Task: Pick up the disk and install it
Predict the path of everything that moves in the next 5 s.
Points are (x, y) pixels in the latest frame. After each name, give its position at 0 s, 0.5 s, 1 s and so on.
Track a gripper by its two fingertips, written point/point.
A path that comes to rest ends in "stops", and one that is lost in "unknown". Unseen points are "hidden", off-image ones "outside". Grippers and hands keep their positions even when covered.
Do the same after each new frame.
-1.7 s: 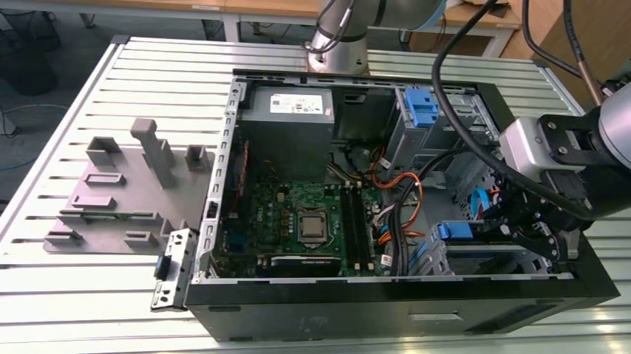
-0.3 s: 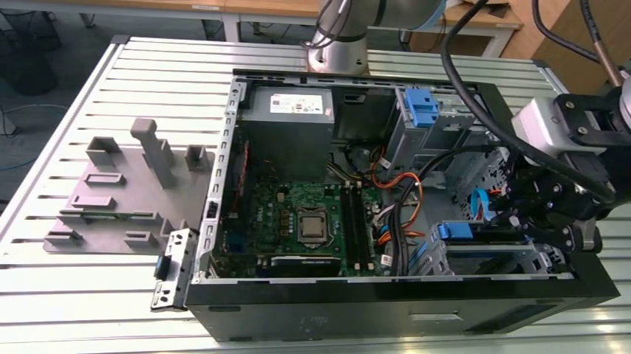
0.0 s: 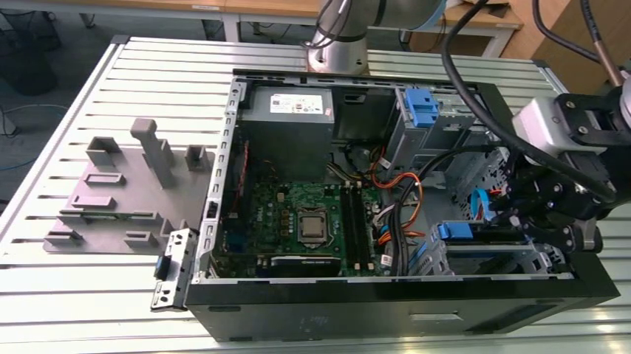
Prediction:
gripper: (500, 210)/(503, 221) (503, 210)/(506, 221) (507, 210)/(510, 221) (509, 210)/(512, 221) (510, 208)/(514, 219) stops

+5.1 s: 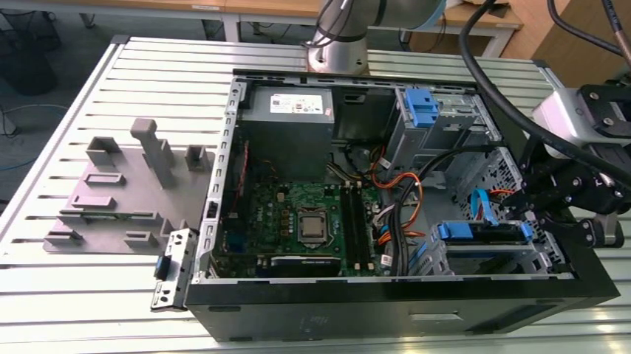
gripper: (514, 205)/(518, 216) (514, 204)/(518, 215) (512, 201)/(516, 212) (509, 194)/(512, 205) (505, 186)/(508, 196) (503, 182)/(506, 192) (507, 182)/(511, 192) (510, 183)/(514, 193) (511, 185)/(515, 195) (510, 183)/(516, 198) (509, 176)/(519, 205)

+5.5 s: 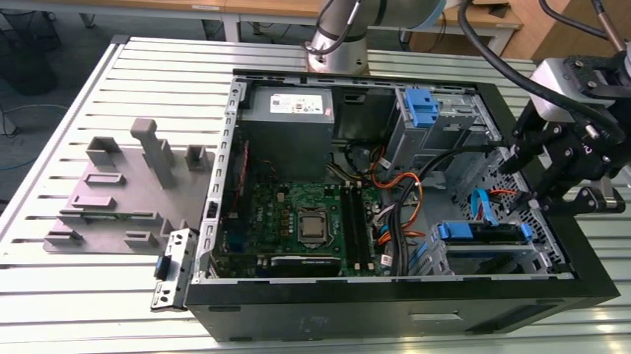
gripper: (509, 173)/(521, 206) (515, 173)/(528, 206) (525, 173)/(537, 206) (527, 175)/(540, 207) (525, 179)/(537, 212) (523, 184)/(536, 216) (522, 184)/(536, 216) (523, 185)/(535, 215) (524, 192)/(531, 208) (525, 193)/(530, 206) (517, 193)/(523, 207)

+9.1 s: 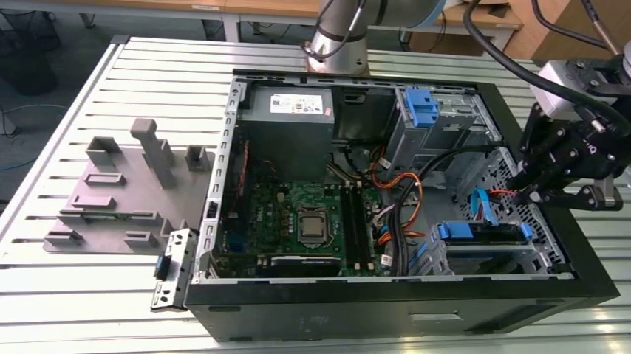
black power connector with red and orange wires: (520, 194) (521, 194) (522, 195) (522, 195) (521, 195) (520, 197) (518, 199) (517, 201) (515, 203) (514, 205) (514, 210)
gripper: (517, 188)/(523, 202) (522, 189)/(528, 202) (527, 190)/(533, 203) (529, 190)/(535, 203) (529, 190)/(535, 203) (531, 194)/(533, 198) (531, 194)/(533, 198) (524, 194)/(526, 199) (522, 198)/(524, 202) (523, 204)/(525, 208) (525, 210)/(527, 214)

